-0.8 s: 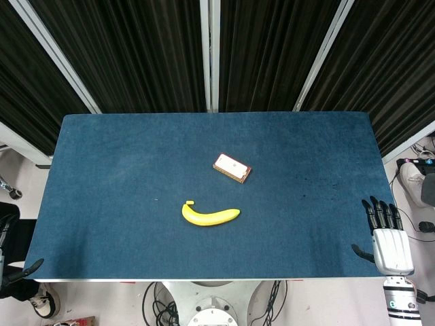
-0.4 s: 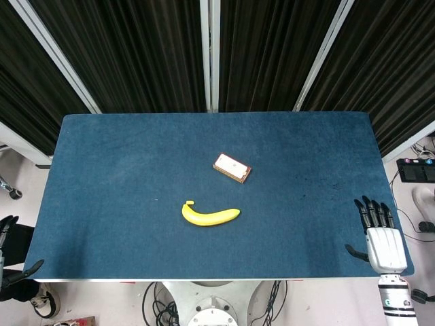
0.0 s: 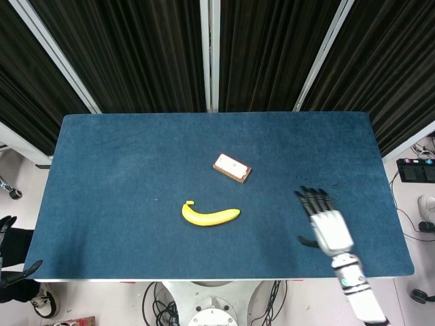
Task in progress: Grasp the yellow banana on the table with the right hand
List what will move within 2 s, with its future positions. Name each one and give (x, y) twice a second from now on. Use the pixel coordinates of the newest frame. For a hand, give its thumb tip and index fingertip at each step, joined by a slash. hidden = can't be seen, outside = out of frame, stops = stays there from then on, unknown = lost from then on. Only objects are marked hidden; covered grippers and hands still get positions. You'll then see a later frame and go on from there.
yellow banana: (209, 217) (209, 217) (210, 216) (212, 211) (215, 196)
right robot hand: (298, 237)/(296, 192) (234, 233)/(224, 193) (218, 230)/(207, 201) (215, 224)/(207, 205) (219, 207)/(212, 189)

